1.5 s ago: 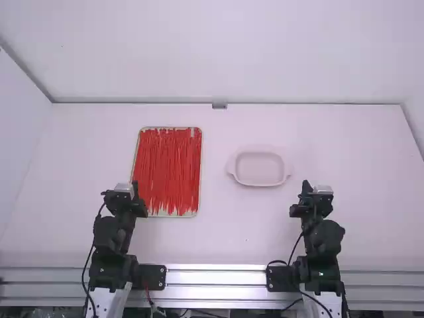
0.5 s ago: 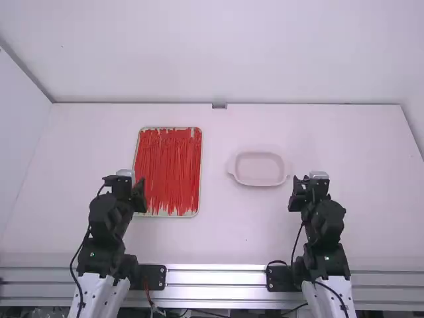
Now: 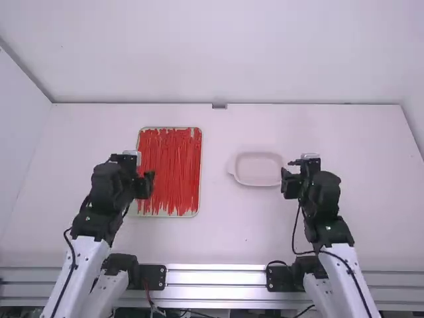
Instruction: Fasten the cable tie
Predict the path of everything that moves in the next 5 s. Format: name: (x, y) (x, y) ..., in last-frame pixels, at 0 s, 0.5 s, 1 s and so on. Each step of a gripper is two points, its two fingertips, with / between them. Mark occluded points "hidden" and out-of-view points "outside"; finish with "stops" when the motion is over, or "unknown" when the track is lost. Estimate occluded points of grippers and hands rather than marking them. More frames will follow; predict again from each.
robot's left gripper: (138, 172)/(155, 173) (141, 165)/(165, 166) (144, 164)/(171, 162) (144, 164)/(171, 162) (145, 161)/(171, 160) (149, 154)/(175, 153) (149, 134)/(175, 132) (152, 125)/(178, 124) (156, 123)/(180, 121) (158, 124)/(182, 123) (161, 122)/(185, 121)
robot's right gripper: (282, 169)/(299, 167) (269, 162)/(293, 161) (257, 162)/(284, 160) (258, 162)/(284, 160) (258, 162)/(284, 160) (258, 162)/(284, 159) (258, 161)/(285, 159) (258, 161)/(285, 159) (250, 162)/(274, 157) (242, 164)/(264, 157) (241, 165)/(262, 158)

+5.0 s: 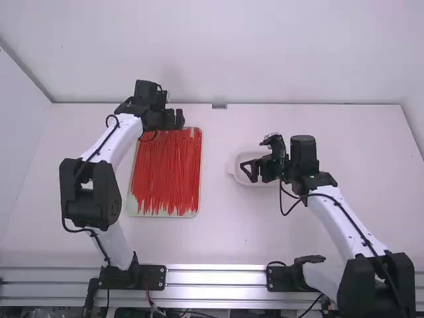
robot's left gripper: (161, 122)/(185, 121) (167, 124)/(190, 123) (176, 126)/(198, 127) (176, 128)/(197, 129) (181, 125)/(193, 126) (181, 128)/(191, 128) (182, 128)/(189, 128) (183, 126)/(190, 126) (183, 127)/(190, 128) (184, 128)/(191, 128) (179, 126)/(196, 126)

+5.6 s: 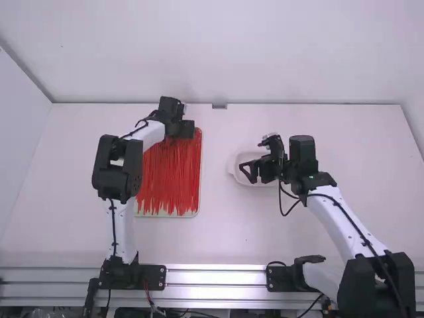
robot's left gripper: (178, 130)/(196, 130) (178, 125)/(195, 125) (179, 127)/(196, 127) (180, 129)/(195, 129) (181, 128)/(194, 128) (179, 130)/(192, 131) (181, 125)/(194, 126) (183, 126)/(191, 127) (185, 129)/(190, 129) stops

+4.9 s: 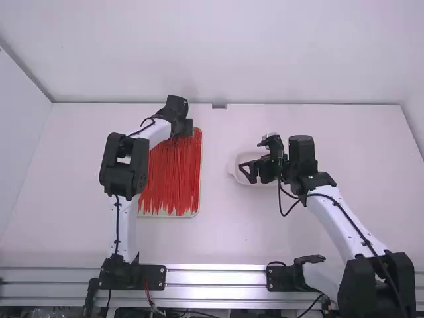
red cable tie: (182, 168) (182, 168) (182, 159) (180, 144) (174, 131) (166, 135) (164, 163) (170, 168) (182, 153) (194, 143) (201, 141)
robot's left gripper: (187, 128)/(188, 128) (187, 130)/(187, 130) (187, 119)/(187, 119) (185, 104)/(185, 104) (179, 84)/(179, 84) (168, 83)/(168, 83) (167, 113)/(168, 113) (175, 125)/(175, 125) (187, 114)/(188, 114) (201, 107)/(201, 107) (205, 102)/(205, 102)
robot's right gripper: (240, 166)/(261, 158) (240, 166)/(261, 158) (240, 166)/(261, 158) (238, 165)/(258, 156) (237, 166)/(257, 156) (237, 166)/(256, 156) (234, 165)/(251, 154) (230, 163)/(244, 148) (229, 160)/(242, 141) (228, 152)/(240, 128) (218, 142)/(234, 118)

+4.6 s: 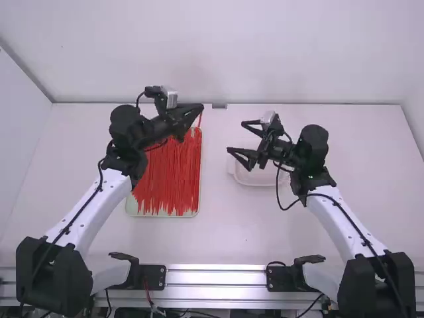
red cable tie: (197, 142) (203, 140) (208, 138) (210, 134) (214, 134) (220, 134) (237, 133) (236, 136) (229, 140) (226, 142) (226, 142)
robot's left gripper: (203, 106)/(203, 107) (206, 101)/(206, 101) (210, 101)/(210, 102) (214, 103)/(214, 103) (216, 102)/(216, 102) (214, 97)/(217, 107) (209, 95)/(214, 110) (209, 93)/(211, 118) (214, 100)/(214, 122) (224, 110)/(222, 128) (226, 109)/(225, 120)
robot's right gripper: (228, 149)/(241, 125) (214, 142)/(230, 117) (206, 134)/(219, 115) (210, 128)/(214, 120) (211, 126)/(211, 126) (217, 124)/(217, 124) (238, 121)/(238, 121) (236, 126)/(236, 126) (227, 131)/(227, 131) (224, 134)/(224, 134) (223, 135)/(223, 135)

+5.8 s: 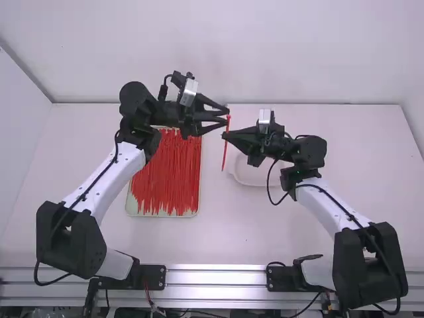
red cable tie: (226, 142) (226, 141) (227, 140) (227, 140) (227, 140) (227, 138) (212, 126) (210, 119) (214, 123) (221, 132) (226, 138)
robot's left gripper: (229, 112)/(228, 122) (230, 117)/(230, 120) (231, 116)/(230, 119) (233, 119)/(233, 120) (233, 119)/(233, 119) (232, 116)/(232, 116) (213, 95)/(213, 95) (211, 80)/(211, 80) (214, 80)/(214, 80) (227, 95)/(227, 95) (227, 94)/(227, 94)
robot's right gripper: (224, 135)/(224, 135) (224, 135)/(224, 135) (224, 134)/(224, 134) (224, 134)/(224, 134) (224, 134)/(224, 134) (221, 150)/(227, 117) (213, 158)/(220, 123) (225, 169)/(226, 134) (234, 171)/(234, 141) (227, 171)/(227, 152) (223, 170)/(223, 155)

